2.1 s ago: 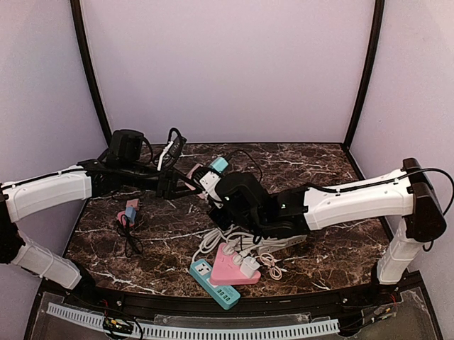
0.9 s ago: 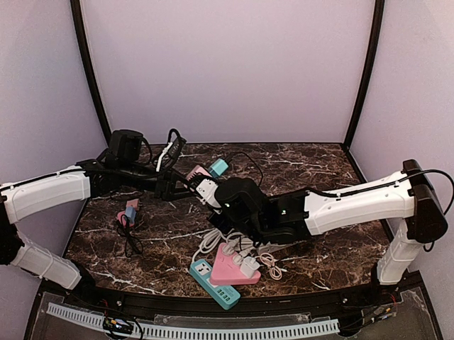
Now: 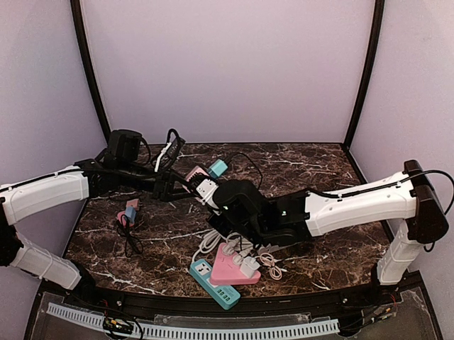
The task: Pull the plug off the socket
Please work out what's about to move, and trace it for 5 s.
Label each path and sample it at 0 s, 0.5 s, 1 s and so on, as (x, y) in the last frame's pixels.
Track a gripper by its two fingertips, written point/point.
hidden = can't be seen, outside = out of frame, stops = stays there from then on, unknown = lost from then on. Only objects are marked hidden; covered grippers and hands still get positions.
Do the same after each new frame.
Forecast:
pink cube socket: (198, 181) (198, 180) (194, 175) (183, 165) (175, 160) (174, 160) (174, 160) (177, 161) (185, 163) (192, 169) (194, 175)
teal charger plug: (217, 169) (218, 166) (212, 161) (197, 149) (187, 144) (185, 144) (185, 144) (189, 145) (200, 146) (210, 151) (215, 157)
small flat white plug: hidden hidden hidden hidden (190, 221) (166, 235) (164, 239) stops
robot's left gripper: (194, 186)/(197, 190) (194, 184)/(197, 188) (190, 179)/(193, 184) (181, 171)/(187, 175) (167, 164)/(175, 167) (167, 164)/(175, 167) (167, 165)/(175, 167) (167, 164)/(175, 167) (178, 162)/(182, 167) (195, 175)/(191, 183) (199, 179)/(191, 187)
robot's right gripper: (210, 203)/(214, 199) (211, 200)/(215, 197) (215, 207)/(219, 203) (220, 209)/(224, 205) (180, 228)/(183, 224) (162, 235)/(165, 231) (159, 235)/(168, 226) (169, 233)/(186, 212) (193, 204)/(216, 189) (206, 175)/(224, 169) (211, 163)/(224, 159)

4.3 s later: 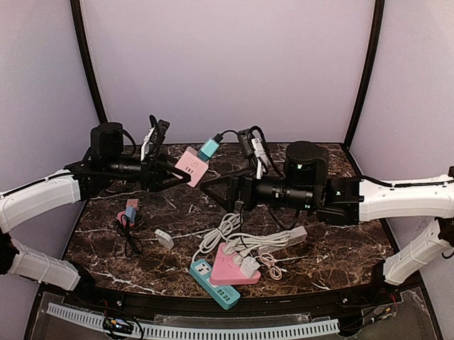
pink cube socket: (192, 166) (193, 173) (197, 178) (198, 181) (199, 182) (201, 184) (203, 187) (204, 189) (207, 190) (210, 192) (212, 193)
teal charger plug: (209, 149) (213, 154) (216, 161) (218, 165) (218, 166) (221, 168) (221, 171) (220, 173) (222, 175) (227, 177) (231, 179)
robot's left gripper: (190, 170)/(189, 177) (197, 176)/(189, 185) (201, 183)/(192, 191) (201, 185)/(193, 193) (202, 186)/(193, 194) (203, 188)/(195, 195) (205, 190)/(198, 198) (205, 193)/(198, 201) (206, 193)/(199, 202) (209, 195)/(203, 203) (210, 196)/(204, 203)
robot's right gripper: (202, 187)/(222, 179) (210, 166)/(225, 162) (211, 160)/(222, 156) (215, 157)/(220, 155) (215, 157)/(220, 155) (219, 159)/(223, 159) (218, 163)/(224, 162) (214, 165)/(223, 161) (215, 167)/(224, 162) (224, 170)/(230, 167) (229, 171)/(234, 171)

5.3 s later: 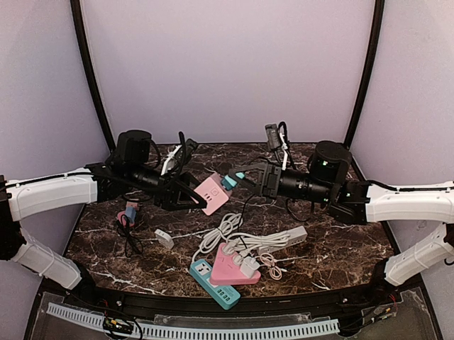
pink cube socket: (212, 194) (213, 195) (214, 195) (214, 193) (214, 193) (214, 193) (215, 193) (216, 192) (214, 192) (208, 188) (192, 171)
teal charger plug: (233, 180) (233, 181) (234, 182) (235, 181) (235, 180) (237, 179) (239, 178) (240, 176) (245, 172) (259, 156) (254, 136)
robot's left gripper: (210, 196)/(204, 203) (210, 196)/(205, 203) (210, 196)/(206, 204) (211, 194)/(206, 203) (211, 195)/(206, 203) (211, 195)/(206, 202) (211, 195)/(207, 201) (212, 194)/(208, 200) (212, 192)/(208, 199) (208, 195)/(203, 202) (185, 170)/(188, 175)
robot's right gripper: (231, 172)/(235, 171) (232, 173)/(236, 173) (232, 174)/(236, 172) (234, 172)/(239, 170) (234, 172)/(239, 170) (236, 170)/(240, 170) (238, 170)/(242, 172) (240, 169)/(243, 172) (240, 169)/(243, 169) (258, 154)/(264, 154) (254, 131)/(260, 130)

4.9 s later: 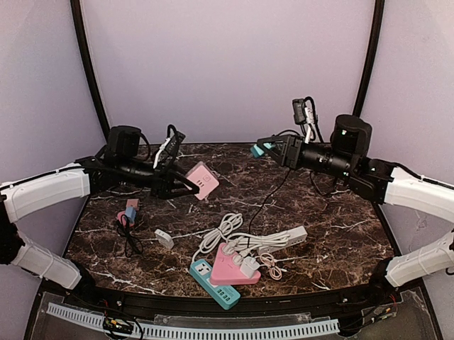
pink cube socket: (202, 181) (174, 161) (165, 171) (161, 182) (156, 192) (154, 197) stops
teal charger plug: (260, 149) (236, 105) (219, 82) (221, 77) (223, 71) (209, 92) (181, 153) (169, 207) (172, 225) (172, 228) (171, 229)
robot's left gripper: (197, 182)/(197, 189) (167, 164)/(176, 167) (151, 178)/(163, 182) (145, 195)/(158, 199) (143, 196)/(160, 202) (138, 179)/(160, 186) (121, 154)/(146, 160) (123, 154)/(148, 160) (125, 156)/(149, 161) (125, 156)/(150, 161) (130, 157)/(154, 162)
robot's right gripper: (258, 143)/(264, 143) (233, 91)/(240, 88) (215, 76)/(224, 72) (223, 58)/(233, 55) (222, 62)/(232, 58) (206, 78)/(216, 74) (169, 159)/(177, 154) (163, 210)/(170, 206) (163, 218)/(174, 212) (162, 216)/(180, 206) (197, 197)/(215, 183)

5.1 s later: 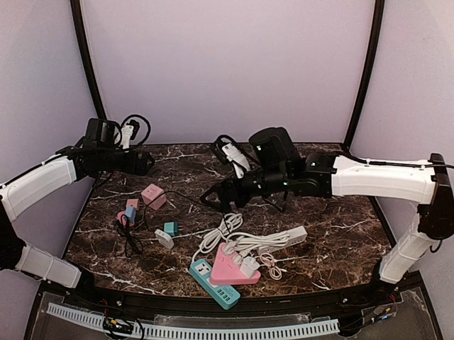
pink triangular power strip: (232, 267) (232, 267) (232, 267) (232, 267) (231, 267) (229, 261) (229, 244) (230, 238) (230, 234) stops
teal power strip: (214, 284) (214, 284) (214, 284) (214, 284) (213, 284) (211, 276) (211, 255) (211, 248) (211, 243) stops
white cube charger: (249, 266) (249, 266) (249, 266) (249, 266) (248, 266) (246, 260) (246, 245) hidden hidden hidden hidden
white power strip: (282, 240) hidden hidden (282, 240) (282, 240) (281, 237) (276, 228) (276, 225) stops
robot's left gripper: (130, 157)/(154, 162) (135, 159)/(158, 164) (139, 161)/(162, 165) (155, 172)/(177, 177) (154, 202)/(174, 201) (159, 213)/(179, 212) (169, 221)/(187, 220) (184, 233)/(205, 232) (193, 240)/(213, 236) (197, 240)/(217, 235) (197, 240)/(216, 234)
robot's right gripper: (201, 200)/(219, 186) (226, 259)/(243, 244) (243, 281)/(263, 272) (247, 276)/(265, 269) (245, 270)/(257, 264) (243, 267)/(250, 264) (243, 242)/(251, 240) (240, 237)/(248, 235) stops

